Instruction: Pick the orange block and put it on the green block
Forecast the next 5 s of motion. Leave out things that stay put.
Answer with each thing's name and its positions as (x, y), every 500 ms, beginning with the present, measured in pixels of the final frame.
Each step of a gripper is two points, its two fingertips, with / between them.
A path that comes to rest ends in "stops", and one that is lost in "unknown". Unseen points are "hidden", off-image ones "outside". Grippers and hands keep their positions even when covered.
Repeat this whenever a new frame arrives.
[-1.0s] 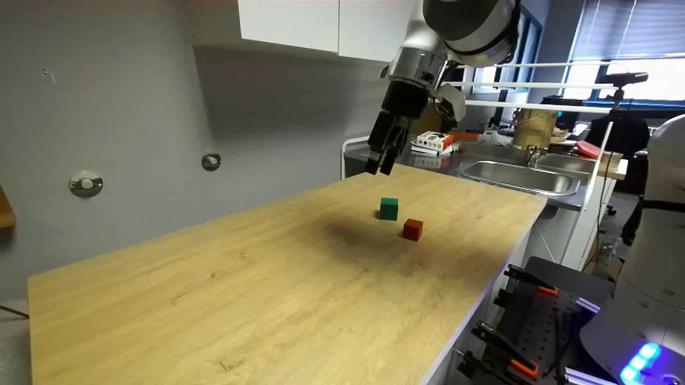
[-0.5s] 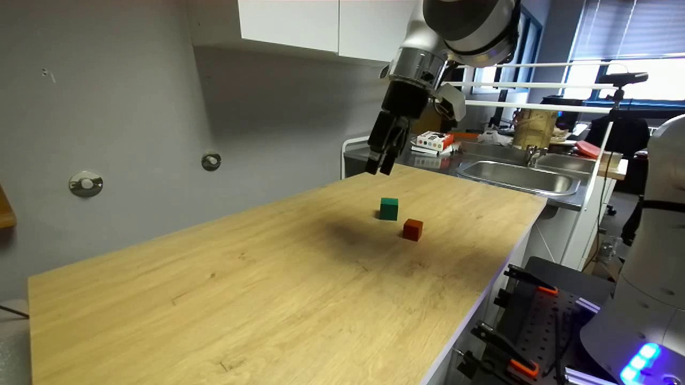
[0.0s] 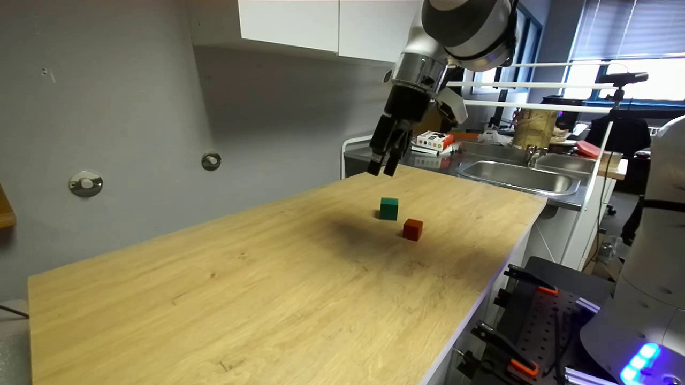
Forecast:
orange block: (412, 229) (412, 229) (412, 229) (412, 229) (411, 230) (411, 230) (411, 230) (414, 226) (410, 219) (397, 195) (389, 184)
gripper: (388, 174)/(375, 173) (406, 185)/(389, 184) (426, 203)/(405, 202) (435, 218)/(412, 217) (430, 219)/(405, 219) (425, 218)/(401, 220) (426, 224)/(403, 228) (423, 231)/(410, 234) (415, 223)/(405, 225) (400, 200)/(389, 201) (393, 189)/(382, 190)

